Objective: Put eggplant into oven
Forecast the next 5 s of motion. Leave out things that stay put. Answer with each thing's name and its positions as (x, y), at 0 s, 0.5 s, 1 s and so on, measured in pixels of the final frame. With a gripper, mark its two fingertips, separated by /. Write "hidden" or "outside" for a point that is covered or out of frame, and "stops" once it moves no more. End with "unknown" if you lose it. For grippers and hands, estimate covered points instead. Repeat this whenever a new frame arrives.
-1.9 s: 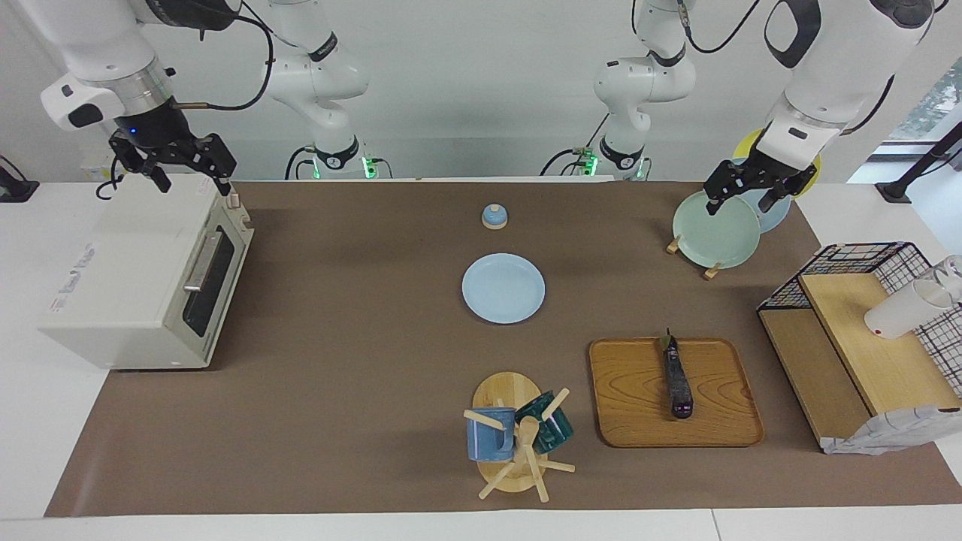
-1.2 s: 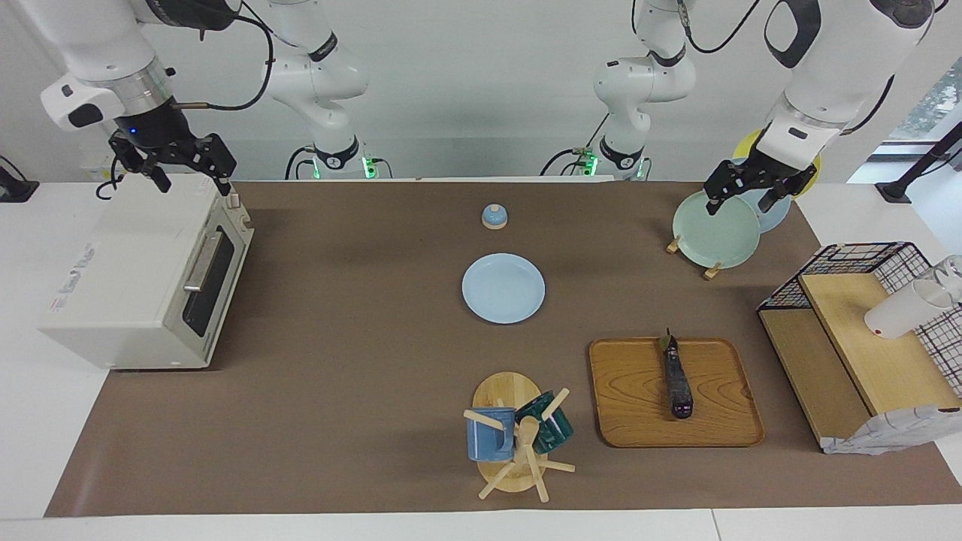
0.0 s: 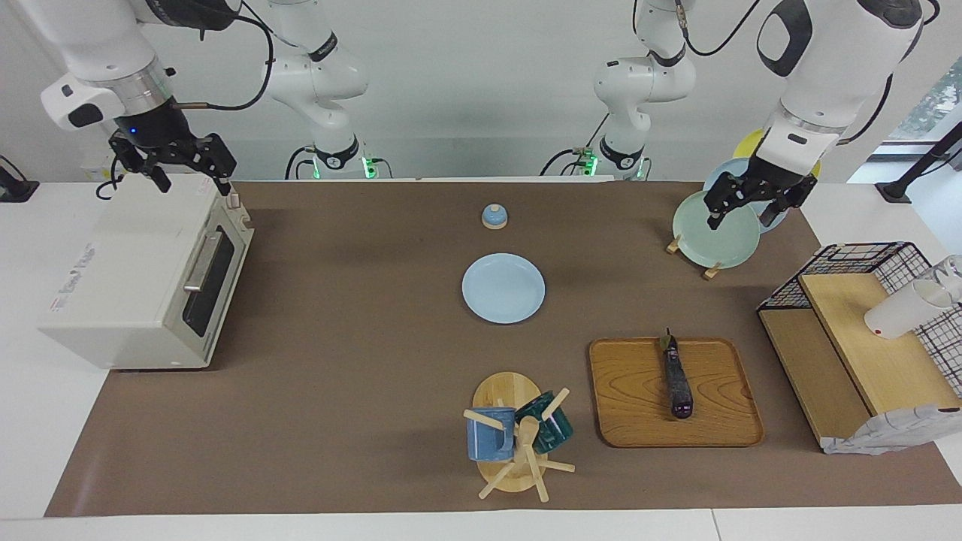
dark purple eggplant: (678, 379) (678, 379) (678, 379) (678, 379) (678, 379) (678, 379) (677, 377) (630, 322) (556, 275) (507, 260) (506, 266)
robot's left gripper: (717, 228)/(765, 225) (701, 278)/(748, 275) (655, 329)/(700, 331) (653, 363)/(697, 368) (664, 382)/(709, 389) (658, 383)/(698, 390) (670, 382)/(686, 385) (655, 335)/(672, 336) (532, 277)/(548, 279) (500, 267)/(515, 269) (498, 282)/(512, 283)
robot's right gripper: (167, 188)/(223, 192) (167, 188)/(223, 192) (167, 188)/(223, 192) (167, 188)/(223, 192) (167, 188)/(223, 192) (163, 188)/(218, 192) (184, 201)/(215, 203) (199, 227)/(200, 227) (197, 247)/(197, 247) (197, 256)/(198, 256) (209, 260)/(210, 260)

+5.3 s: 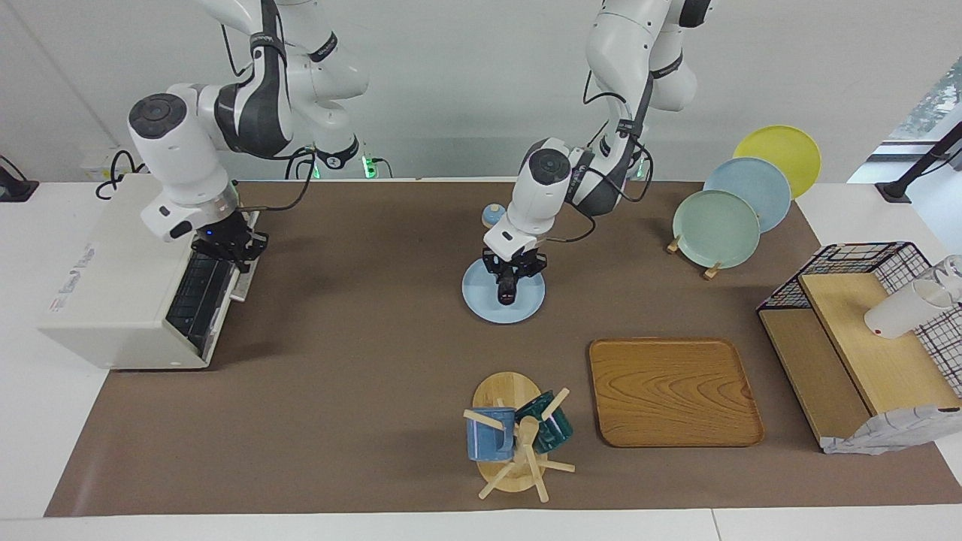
dark purple eggplant: (505, 272) (505, 280) (505, 280) (505, 280) (505, 280) (505, 280) (505, 280) (505, 280) (505, 280) (499, 276) (476, 274)
light blue plate: (504, 287) (504, 287) (504, 287) (504, 287) (504, 287) (504, 287) (504, 287) (504, 287) (504, 287) (499, 284) (479, 281)
oven door with glass window: (227, 283) (252, 296) (259, 302) stops
robot's left gripper: (496, 284)/(513, 285) (524, 280)/(566, 283) (627, 292)/(673, 296) (692, 261)/(742, 262) (706, 208)/(756, 207) (701, 216)/(749, 216) (710, 202)/(760, 201) (714, 203)/(763, 202) stops
robot's right gripper: (255, 277)/(255, 277) (286, 304)/(287, 304) (303, 324)/(304, 324) (388, 318)/(390, 318) (514, 303)/(526, 303) (540, 295)/(562, 294) (526, 296)/(550, 295) (533, 287)/(557, 285) (531, 284)/(550, 283) (534, 285)/(539, 285) (512, 276)/(513, 276)

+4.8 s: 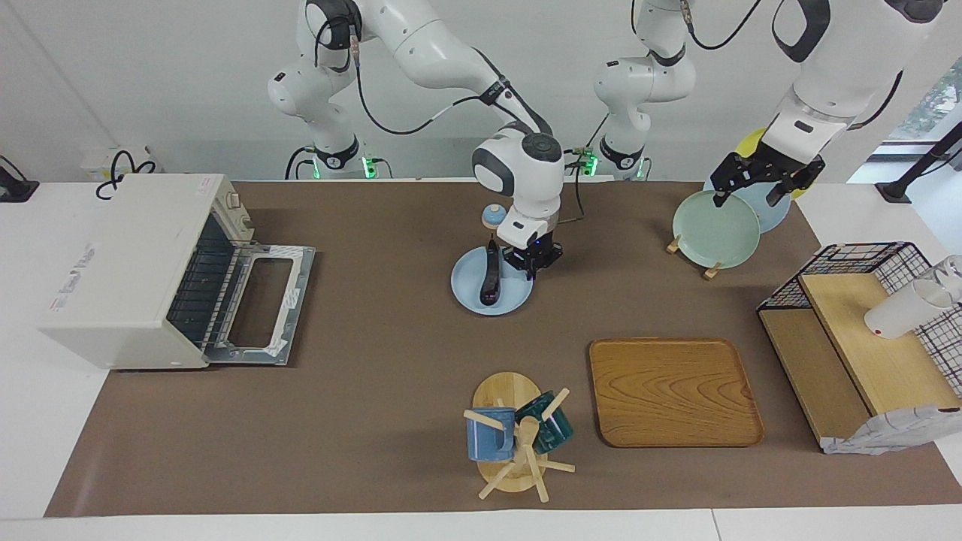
dark purple eggplant: (491, 272) (452, 278) (308, 282) (215, 288) (191, 291) (200, 292) (204, 293) (204, 293) (204, 293) (194, 288) (173, 286)
light blue plate: (493, 280) (459, 282) (316, 283) (224, 290) (204, 293) (212, 293) (215, 293) (215, 293) (215, 293) (199, 289) (174, 287)
oven door with glass window: (262, 304) (262, 304) (262, 304) (262, 304) (262, 304) (262, 304) (262, 304) (262, 304) (262, 304) (248, 294) (218, 281)
robot's right gripper: (528, 280)/(530, 280) (469, 277)/(470, 277) (338, 283)/(340, 283) (255, 281)/(256, 281) (244, 287)/(246, 287) (232, 284)/(265, 284) (294, 289)/(314, 288) (310, 305)/(311, 305) (305, 308)/(305, 308) (284, 294)/(284, 294) (227, 270)/(227, 270)

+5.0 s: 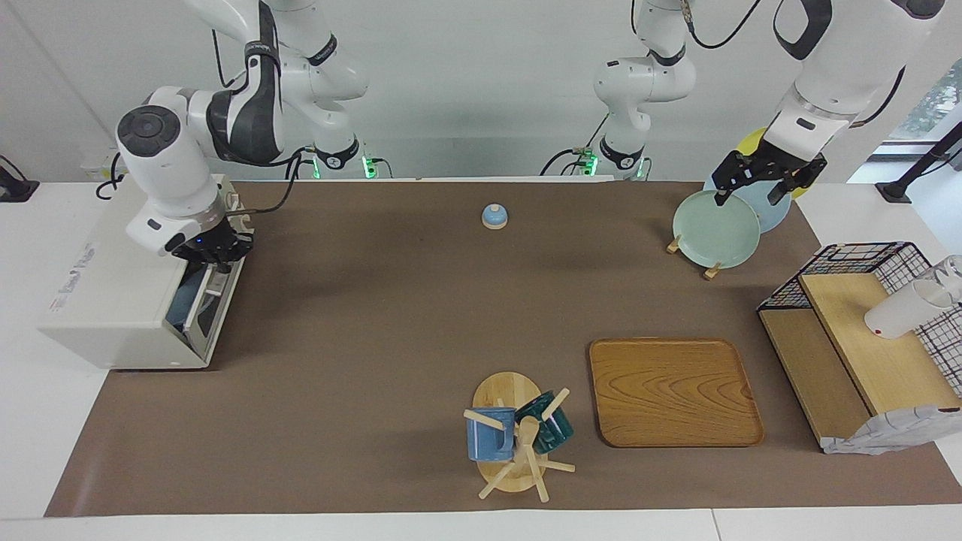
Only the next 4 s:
robot's right gripper: (227, 270)/(227, 270) (206, 256)/(226, 254) (199, 245)/(251, 242) (190, 238)/(244, 234) (191, 230)/(244, 231) (195, 224)/(247, 225) (187, 223)/(241, 224) (188, 218)/(242, 220) (188, 213)/(242, 214)

